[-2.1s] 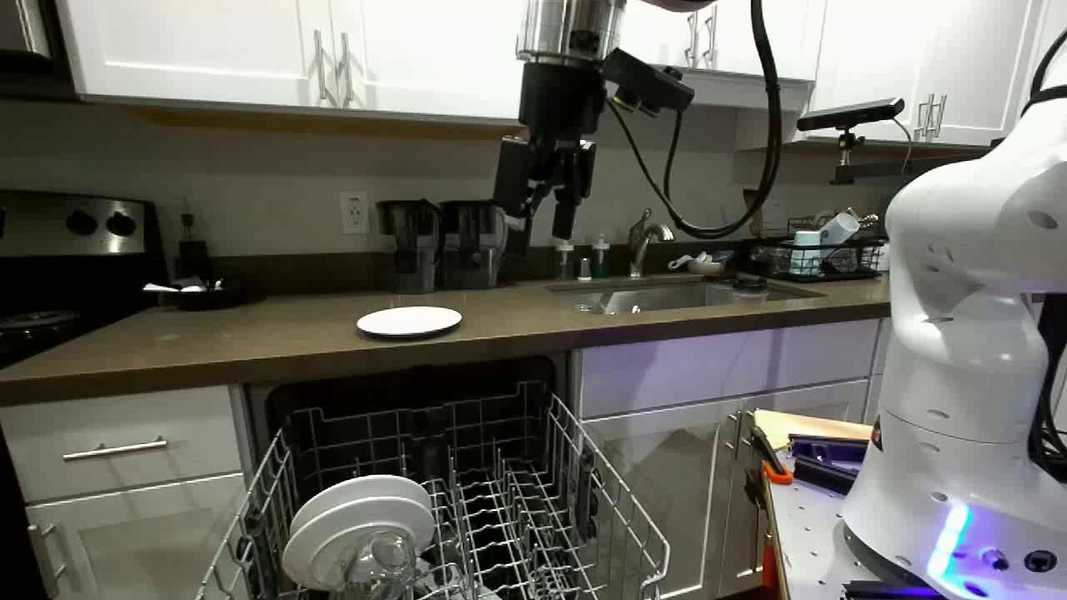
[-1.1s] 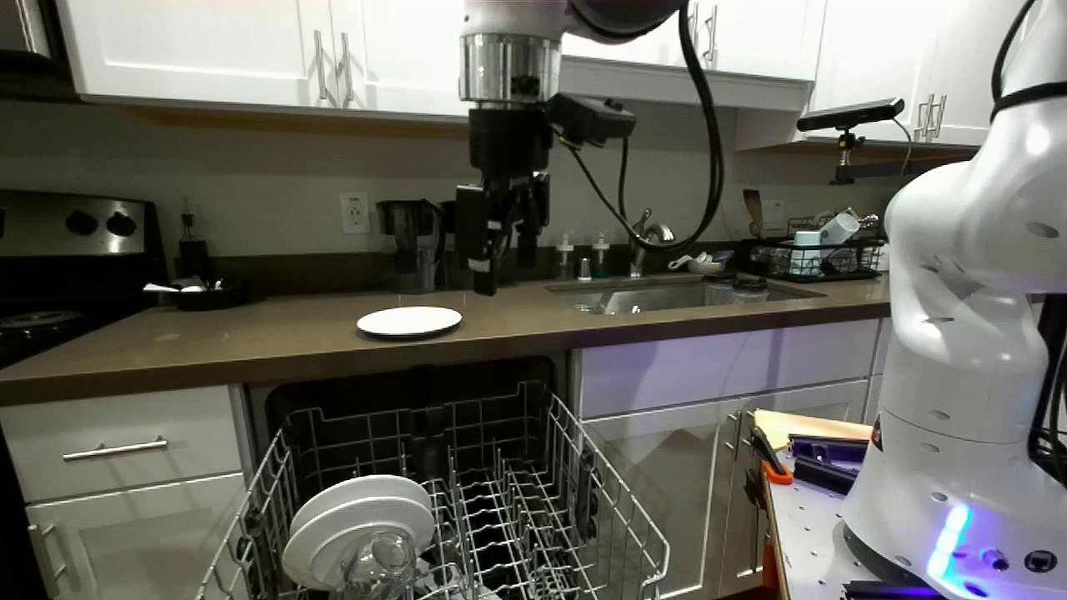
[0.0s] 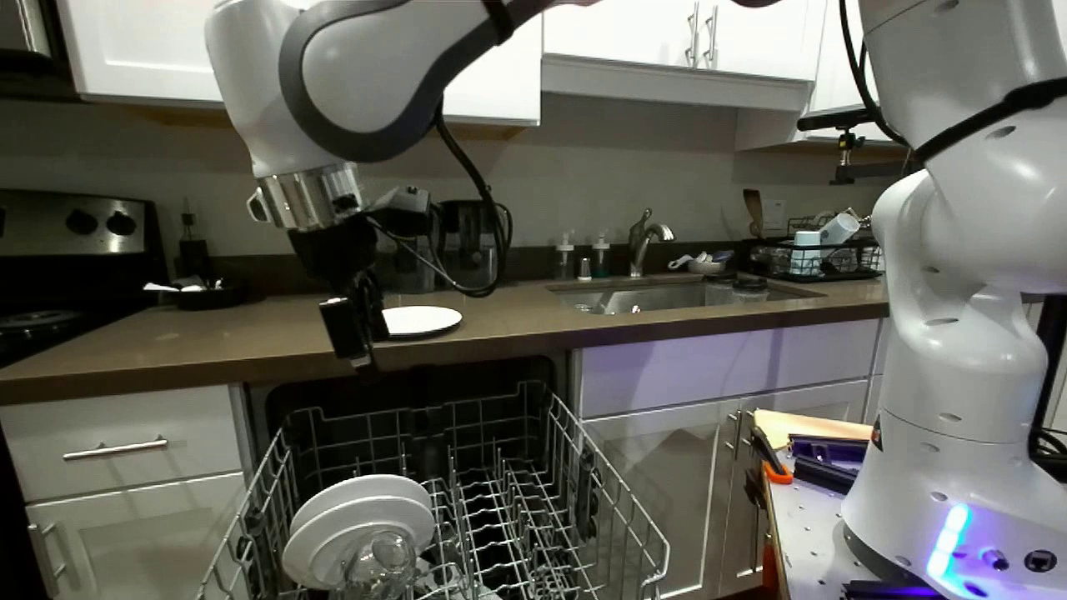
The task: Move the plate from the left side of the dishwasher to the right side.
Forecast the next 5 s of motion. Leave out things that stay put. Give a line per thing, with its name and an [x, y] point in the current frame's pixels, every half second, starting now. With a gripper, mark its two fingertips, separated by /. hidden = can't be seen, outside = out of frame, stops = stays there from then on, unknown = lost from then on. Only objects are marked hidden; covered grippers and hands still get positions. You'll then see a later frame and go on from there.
gripper: [383, 341]/[372, 379] [371, 348]/[360, 386] [344, 367]/[326, 408] [344, 382]/[325, 424] [353, 410]/[341, 455] [342, 429]/[332, 477] [351, 435]/[341, 477] [359, 440]/[349, 486] [372, 471]/[366, 495] [380, 486]/[378, 491] [367, 477]/[359, 495]

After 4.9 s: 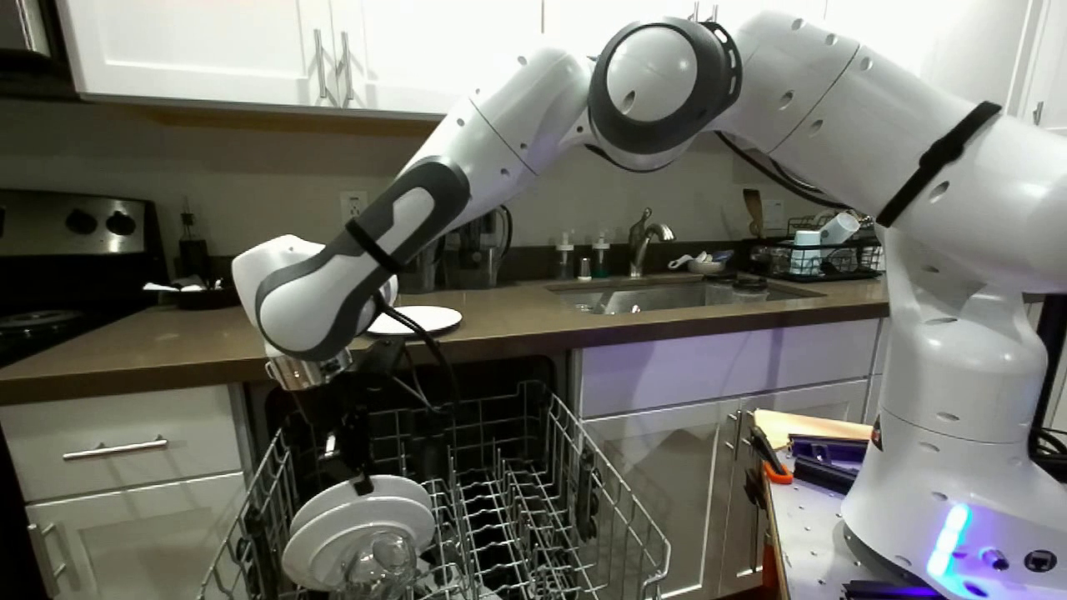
white plate: [360, 520] [360, 520] [359, 504] [358, 487] [357, 470] [357, 493] [357, 505] stops
gripper: [373, 478]/[368, 491] [359, 477]/[347, 503] [357, 488]/[354, 493] [355, 478]/[354, 481] [345, 432]/[344, 435] [358, 370]/[356, 372] [365, 359]/[359, 369] [349, 399]/[327, 428] [349, 435]/[319, 474] [361, 434]/[332, 469] [357, 467]/[342, 487]

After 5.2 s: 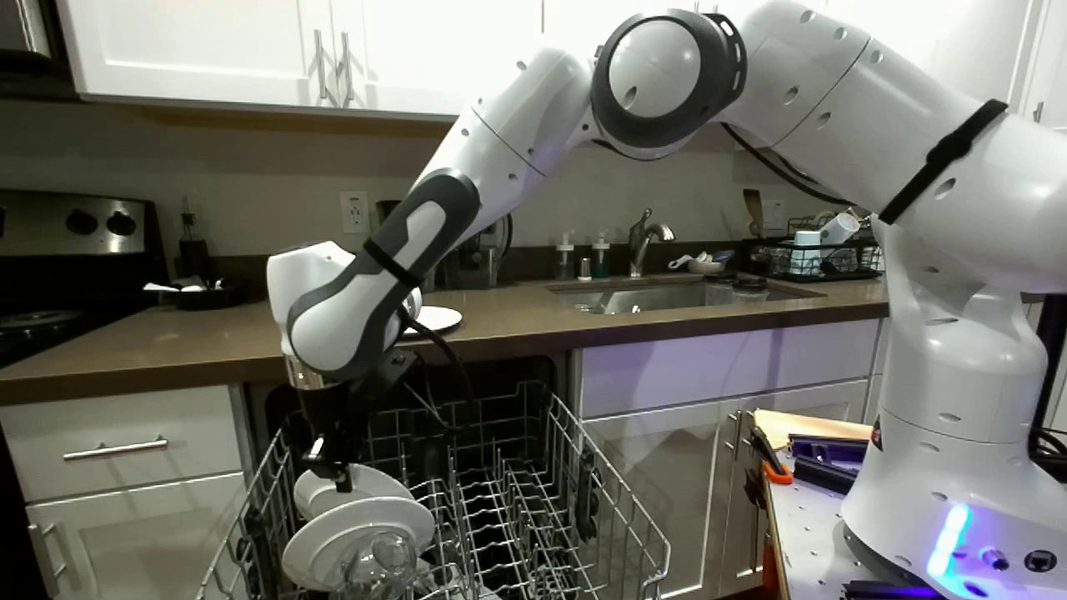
white plate: [357, 505] [357, 502] [364, 477] [369, 458] [373, 471] stops
gripper: [355, 478]/[346, 490] [351, 483]/[348, 486] [354, 452]/[352, 455] [365, 399]/[362, 402] [374, 371]/[369, 376] [384, 389]/[363, 409] [412, 392]/[382, 420] [433, 407]/[399, 433] [432, 423]/[394, 444] [421, 437]/[383, 460] [424, 440]/[392, 469]

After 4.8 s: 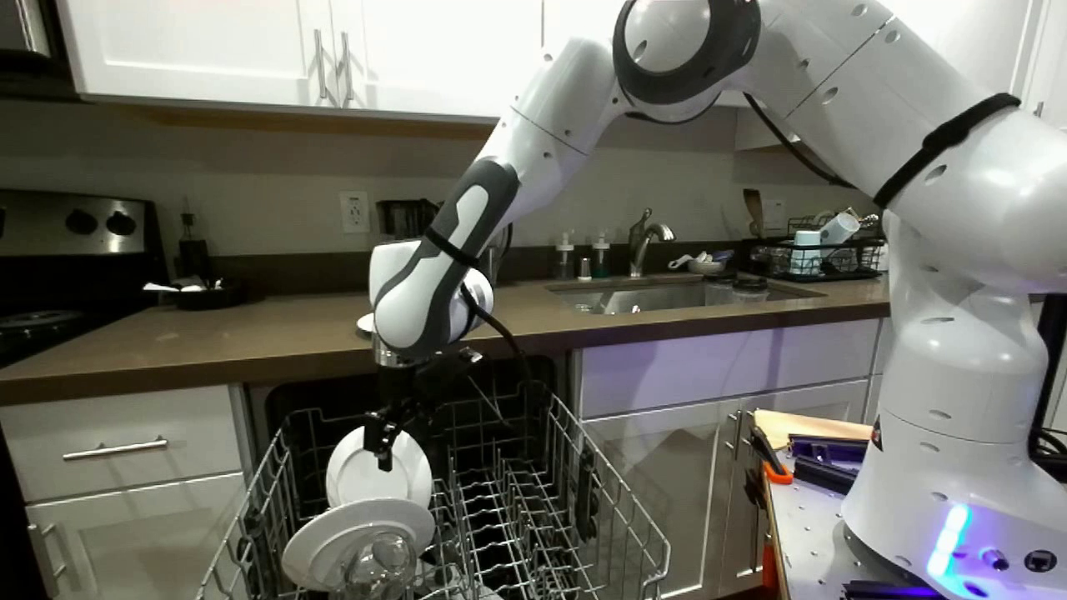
white plate: [378, 475] [374, 478] [370, 481] [366, 484] [363, 486] [362, 490] [363, 488] [365, 479] [373, 465] [381, 455] [390, 443]
gripper: [422, 442]/[387, 469] [423, 438]/[392, 469] [414, 457]/[377, 486] [393, 462]/[352, 487] [376, 454]/[334, 477] [366, 465]/[345, 478] [364, 464]/[360, 467] [363, 458]/[361, 460] [368, 439]/[366, 440] [377, 426]/[375, 427] [382, 412]/[380, 413]

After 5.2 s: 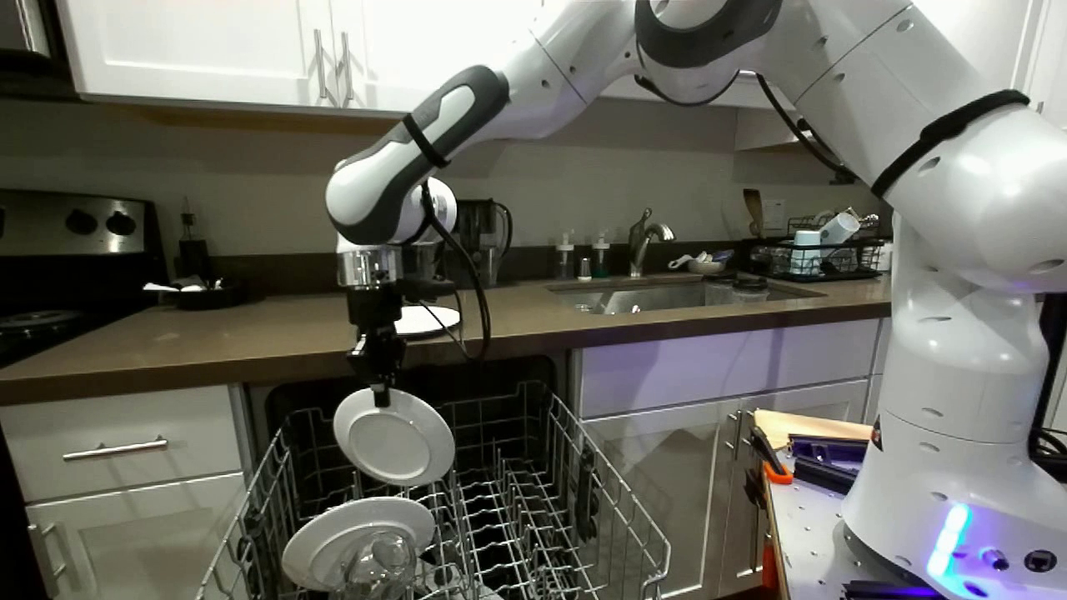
white plate: [394, 437] [404, 426] [414, 425] [425, 425] [446, 426] [467, 426] [487, 427] [493, 436] [495, 457] [500, 483] [502, 504]
gripper: [387, 405]/[385, 406] [398, 391]/[397, 392] [413, 385]/[412, 386] [418, 390]/[417, 391] [438, 391]/[437, 392] [464, 392]/[463, 393] [482, 391]/[482, 392] [493, 398]/[493, 399] [496, 421]/[497, 422] [501, 442]/[502, 444] [499, 460]/[500, 461]

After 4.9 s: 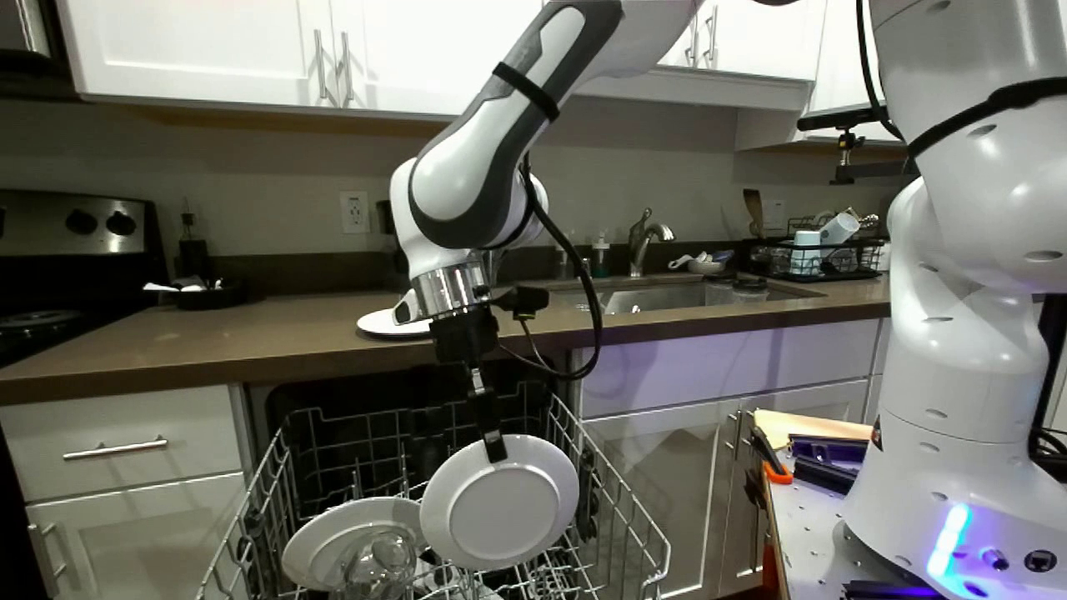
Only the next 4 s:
white plate: [500, 502] [510, 520] [522, 539] [527, 557] [523, 571] [521, 583] [525, 596] stops
gripper: [499, 458]/[499, 459] [508, 473]/[509, 475] [519, 491]/[519, 492] [524, 512]/[525, 514] [518, 529]/[519, 531] [516, 540]/[516, 542] [519, 557]/[520, 559] [518, 549]/[520, 559] [520, 499]/[524, 523]

